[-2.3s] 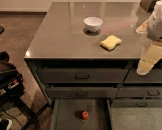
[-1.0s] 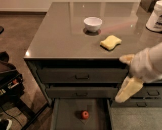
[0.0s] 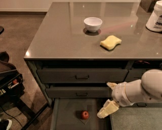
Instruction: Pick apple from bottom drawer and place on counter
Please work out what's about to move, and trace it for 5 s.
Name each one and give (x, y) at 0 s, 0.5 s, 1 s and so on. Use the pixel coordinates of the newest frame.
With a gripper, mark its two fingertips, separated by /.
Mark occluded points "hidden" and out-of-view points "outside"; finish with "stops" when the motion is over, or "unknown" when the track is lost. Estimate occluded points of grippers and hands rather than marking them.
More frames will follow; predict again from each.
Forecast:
white gripper with yellow fingers: (99, 116)/(107, 84) (95, 117)/(104, 86) (94, 114)/(103, 86) (91, 117)/(101, 92) (89, 120)/(99, 96) (87, 121)/(98, 100) (84, 122)/(96, 103) (81, 120)/(94, 103) (80, 119)/(93, 104) (79, 119)/(92, 105) (77, 121)/(90, 107)

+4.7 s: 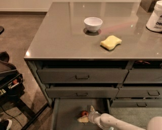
red apple: (85, 115) (85, 115) (85, 115) (84, 114) (83, 115) (83, 115) (85, 116) (89, 117) (91, 119) (92, 117) (94, 109)
white gripper with yellow fingers: (78, 120)/(91, 106) (76, 121)/(90, 108) (75, 122)/(90, 108) (77, 118)/(87, 109) (77, 117)/(85, 110) (78, 117)/(85, 111) (79, 118)/(86, 111) (83, 120)/(89, 112) (85, 122)/(90, 114) (85, 121)/(91, 111) (88, 115)/(92, 101)

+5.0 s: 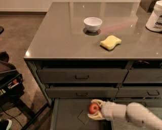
red apple: (94, 109) (96, 100) (97, 99) (98, 88) (95, 71) (91, 57) (91, 58) (91, 57) (89, 56) (87, 54) (87, 52)
white gripper with yellow fingers: (88, 115)/(92, 101) (91, 107)/(92, 92) (91, 107)/(92, 92) (93, 97)/(91, 80) (91, 82)/(87, 63) (87, 68)/(83, 48) (86, 69)/(83, 50) (88, 67)/(84, 51) (87, 65)/(82, 50) (86, 63)/(80, 49) (86, 61)/(80, 46)

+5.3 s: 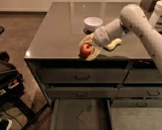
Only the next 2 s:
white gripper with yellow fingers: (86, 60)/(79, 45) (85, 58)/(77, 44) (85, 58)/(77, 44) (84, 58)/(77, 44) (84, 57)/(77, 43)

